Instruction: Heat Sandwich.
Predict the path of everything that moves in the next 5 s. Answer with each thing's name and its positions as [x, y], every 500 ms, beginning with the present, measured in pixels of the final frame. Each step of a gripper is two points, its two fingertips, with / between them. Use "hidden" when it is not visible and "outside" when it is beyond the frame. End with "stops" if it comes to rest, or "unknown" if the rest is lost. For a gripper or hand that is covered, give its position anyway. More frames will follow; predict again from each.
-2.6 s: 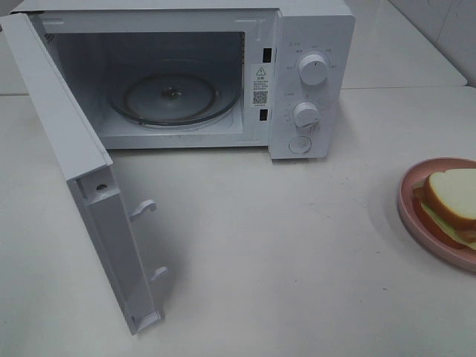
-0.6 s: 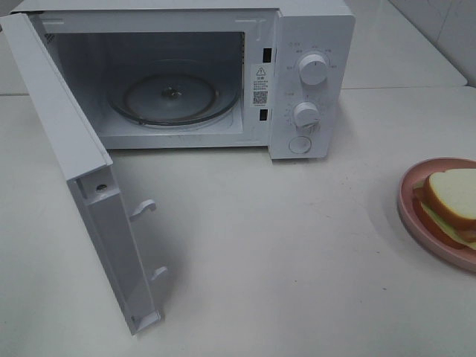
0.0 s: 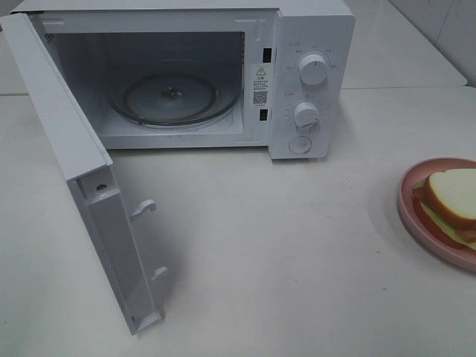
white microwave door: [80, 167] [80, 167] [80, 167] [80, 167] [80, 167] [81, 166] [90, 161] [127, 138] [143, 116] [149, 100] [150, 94]
left gripper: outside outside outside outside outside outside [35, 97]/[56, 147] [70, 95]/[106, 145] [68, 77]/[163, 159] [82, 53]/[187, 172] [109, 43]/[196, 168]

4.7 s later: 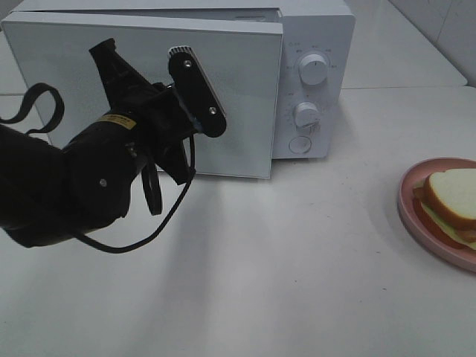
left gripper: [103, 45]/[187, 176] [113, 42]/[202, 163] [124, 39]/[217, 149] [113, 56]/[234, 123] [104, 60]/[233, 112] [105, 59]/[233, 112] [105, 58]/[234, 119] [106, 56]/[234, 127] [223, 123]/[239, 166] [199, 153]/[195, 193] [59, 113]/[71, 146]

